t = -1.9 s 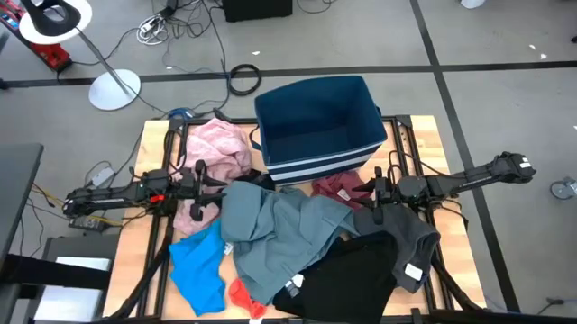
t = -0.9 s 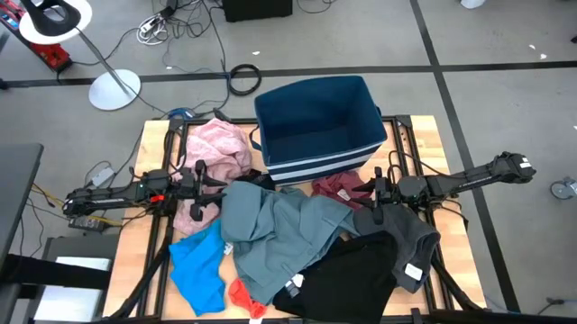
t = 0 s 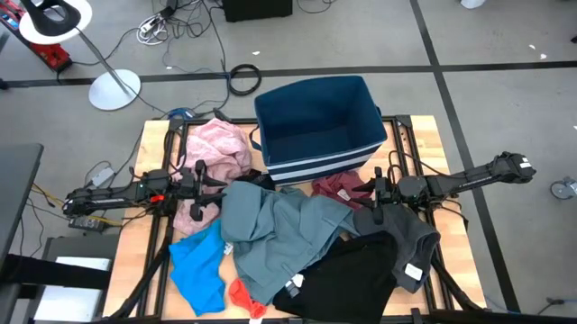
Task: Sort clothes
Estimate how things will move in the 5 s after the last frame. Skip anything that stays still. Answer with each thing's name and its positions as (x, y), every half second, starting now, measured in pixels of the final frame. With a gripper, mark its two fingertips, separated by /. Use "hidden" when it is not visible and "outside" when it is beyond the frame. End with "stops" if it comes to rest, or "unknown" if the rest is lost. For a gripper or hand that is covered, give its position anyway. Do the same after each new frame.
robot's right gripper: (351, 199)/(351, 190) (351, 199)/(351, 190) (351, 199)/(351, 190) (351, 199)/(351, 190) (351, 199)/(351, 190) (351, 199)/(351, 190) (351, 199)/(351, 190) (351, 198)/(351, 189) (350, 191)/(351, 183) (350, 184)/(353, 176) (359, 199)/(362, 194)

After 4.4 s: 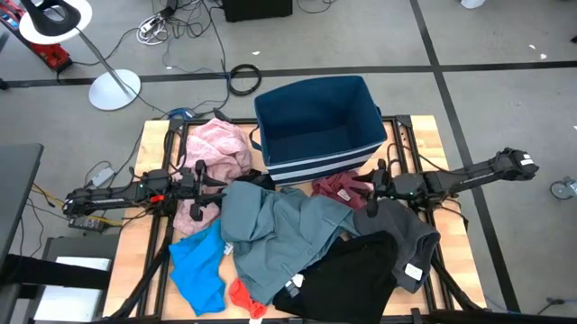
gray-green garment: (278, 234) (278, 234) (278, 234) (278, 234) (278, 234) (278, 234) (278, 232) (280, 226) (285, 197) (290, 151) (295, 137)
robot's right gripper: (349, 187)/(352, 178) (359, 193)/(362, 188) (347, 220)/(349, 214) (319, 224)/(320, 217) (300, 230)/(301, 215) (300, 231)/(301, 214) (299, 226)/(299, 225) (299, 209)/(299, 209) (304, 169)/(304, 169) (310, 84)/(310, 84) (324, 53)/(325, 53)

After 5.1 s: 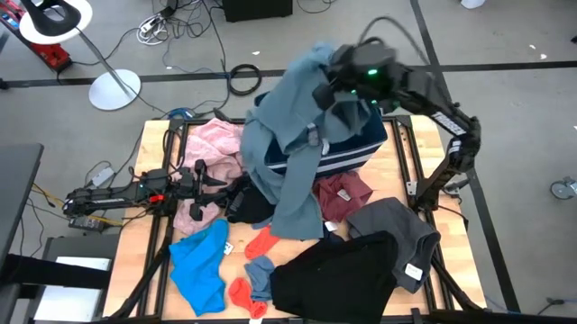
gray-green garment: (297, 136) (290, 154) (289, 157) (288, 159) stops
robot's left gripper: (227, 185)/(226, 194) (227, 185)/(226, 194) (225, 179)/(225, 189) (224, 172)/(226, 181) (222, 172)/(223, 181) (228, 175)/(229, 182) (229, 174)/(230, 182) (229, 175)/(230, 182) (229, 175)/(230, 182) (231, 177)/(232, 184) (238, 174)/(241, 180)
robot's right gripper: (321, 65)/(321, 65) (314, 106)/(314, 105) (313, 113)/(313, 112) (318, 119)/(319, 118) (322, 118)/(328, 111) (348, 140)/(353, 132) (355, 191)/(360, 181) (331, 212)/(336, 204) (315, 204)/(319, 196) (311, 198)/(311, 198) (304, 200)/(304, 199)

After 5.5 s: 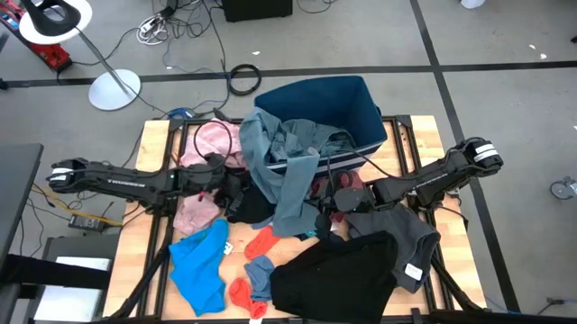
gray-green garment: (288, 163) (288, 163) (288, 163) (292, 163) (294, 160) (288, 144) (300, 117) (311, 121) (311, 135) stops
robot's left gripper: (247, 170)/(250, 173) (256, 168)/(259, 171) (260, 174)/(261, 175) (265, 171)/(265, 171) (269, 156)/(269, 156) (273, 106)/(273, 106) (300, 50)/(300, 50) (309, 83)/(309, 83) (314, 122)/(314, 122) (313, 125)/(313, 125) (310, 116)/(315, 123)
robot's right gripper: (305, 201)/(305, 201) (305, 201)/(305, 201) (305, 203)/(305, 203) (302, 202)/(302, 202) (299, 179)/(299, 179) (311, 112)/(311, 112) (333, 74)/(333, 73) (338, 88)/(338, 88) (326, 118)/(326, 118) (324, 120)/(326, 117) (326, 119)/(333, 112)

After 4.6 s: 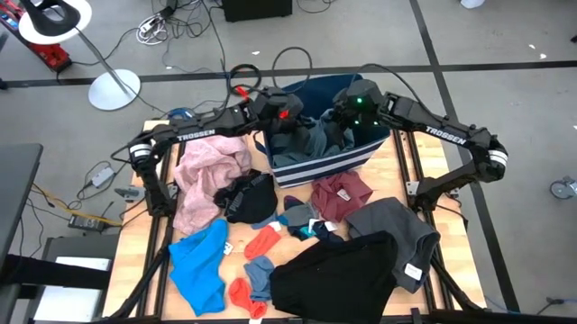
robot's left gripper: (313, 122)/(314, 124) (309, 115)/(314, 121) (288, 121)/(292, 127) (252, 145)/(254, 151) (243, 174)/(245, 181) (242, 186)/(245, 193) (235, 193)/(239, 198) (239, 203)/(243, 208) (251, 208)/(251, 208) (253, 205)/(253, 205) (254, 191)/(254, 191)
robot's right gripper: (324, 120)/(327, 116) (331, 118)/(338, 111) (354, 126)/(359, 119) (360, 163)/(365, 155) (348, 207)/(351, 198) (338, 222)/(342, 213) (334, 231)/(337, 221) stops

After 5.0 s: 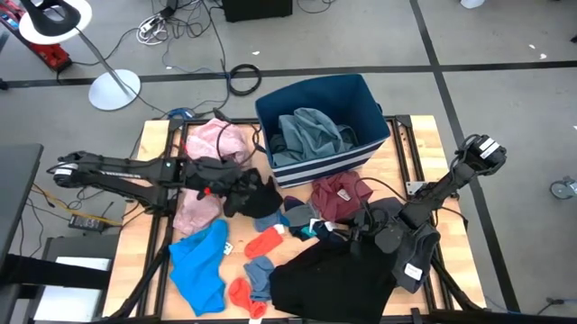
black cap: (256, 196) (261, 190) (265, 167) (279, 135) (328, 93) (329, 113) (330, 122) (328, 124) (325, 126) stops
robot's left gripper: (254, 191)/(254, 191) (255, 172)/(255, 172) (260, 138)/(260, 138) (290, 94)/(290, 94) (317, 63)/(317, 63) (335, 91)/(335, 91) (335, 95)/(336, 95) (332, 89)/(336, 95) (313, 108)/(317, 113) (312, 108)/(317, 114) (286, 102)/(290, 109)

